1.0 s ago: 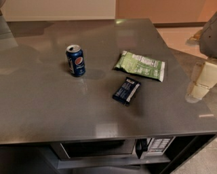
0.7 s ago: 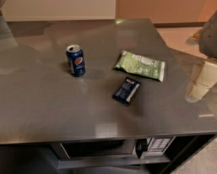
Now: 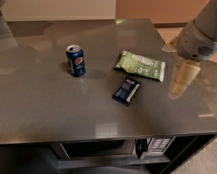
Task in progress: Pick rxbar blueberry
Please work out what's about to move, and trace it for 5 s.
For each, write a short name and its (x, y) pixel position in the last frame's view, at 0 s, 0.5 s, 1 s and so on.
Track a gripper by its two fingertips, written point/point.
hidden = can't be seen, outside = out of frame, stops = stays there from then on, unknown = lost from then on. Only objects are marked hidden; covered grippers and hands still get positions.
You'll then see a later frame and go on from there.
dark blue rxbar blueberry bar: (127, 91) (127, 91) (127, 91) (127, 91) (127, 91) (127, 92) (127, 92) (129, 93) (128, 87) (122, 76) (117, 65)
robot gripper: (163, 49)/(172, 98) (144, 55)/(159, 99) (129, 62)/(149, 101) (120, 69)/(146, 104) (118, 74)/(145, 104) (119, 78)/(143, 102) (123, 84)/(135, 97) (126, 84)/(137, 96) (125, 78)/(136, 90) (121, 65)/(132, 80) (116, 54)/(127, 70)

